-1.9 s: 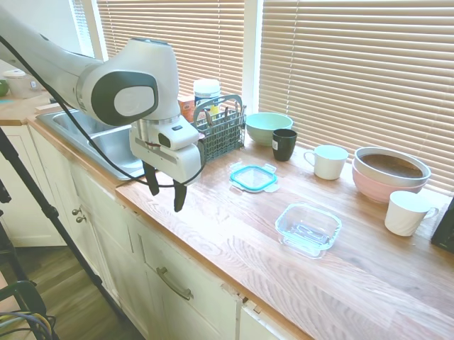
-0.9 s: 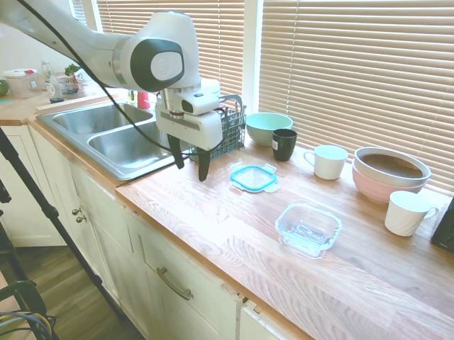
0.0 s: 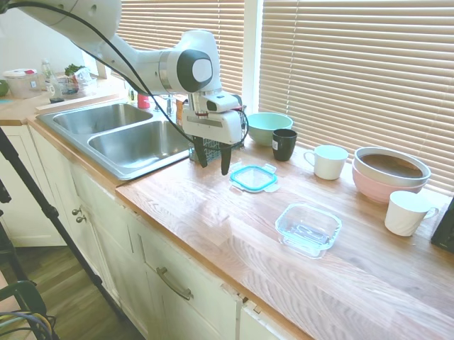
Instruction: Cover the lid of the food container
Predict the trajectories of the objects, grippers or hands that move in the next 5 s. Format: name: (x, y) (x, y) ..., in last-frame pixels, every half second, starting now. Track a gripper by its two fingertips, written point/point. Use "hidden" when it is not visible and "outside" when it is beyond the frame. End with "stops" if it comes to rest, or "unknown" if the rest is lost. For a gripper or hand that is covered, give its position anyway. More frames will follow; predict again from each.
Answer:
gripper: (225, 171)/(206, 164) (231, 165)/(212, 160) (234, 163)/(216, 159) (238, 161)/(221, 157) (242, 161)/(225, 158) (247, 160)/(230, 157) (249, 164)/(233, 161) (251, 167)/(235, 164) (251, 168)/(235, 165) (253, 169)/(237, 167) (250, 170)/(241, 169)

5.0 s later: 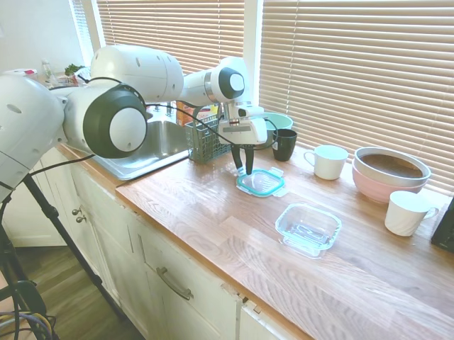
clear lid with teal rim: (260, 182) (262, 183) (262, 183) (258, 178) (254, 173) (247, 171) (238, 168) (228, 166) (226, 166) (232, 168) (239, 171)
gripper: (250, 170)/(241, 169) (247, 171)/(245, 171) (246, 171)/(246, 171) (243, 161)/(243, 161) (239, 153)/(239, 153) (233, 148)/(233, 148) (228, 143)/(228, 143) (222, 141)/(222, 141) (219, 140)/(219, 140) (229, 141)/(229, 141) (236, 144)/(236, 144)

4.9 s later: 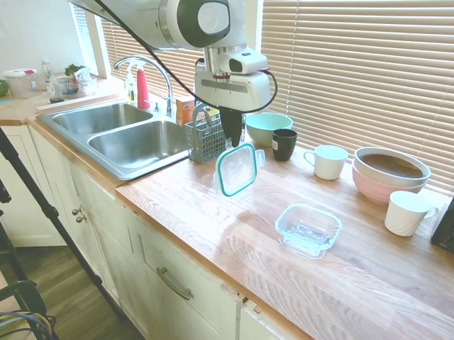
clear lid with teal rim: (237, 169) (243, 176) (250, 181) (254, 183) (259, 182) (271, 187) (277, 191) (285, 190) (294, 190) (298, 198) (302, 206)
gripper: (235, 143)/(235, 143) (239, 150)/(239, 150) (250, 158)/(250, 158) (253, 155)/(253, 155) (258, 151)/(258, 151) (272, 160)/(272, 160) (279, 163)/(279, 163) (291, 163)/(291, 163) (302, 164)/(302, 164) (318, 178)/(318, 178) (330, 197)/(330, 197)

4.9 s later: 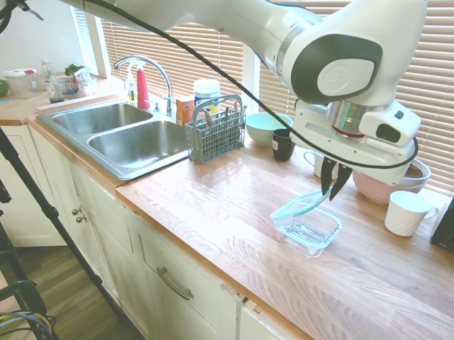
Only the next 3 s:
clear lid with teal rim: (302, 205) (303, 210) (304, 215) stops
gripper: (329, 195)/(329, 195) (336, 212)/(336, 212) (337, 221)/(337, 221) (334, 230)/(334, 230) (336, 230)/(330, 226) (343, 224)/(328, 214) (334, 208)/(299, 189)

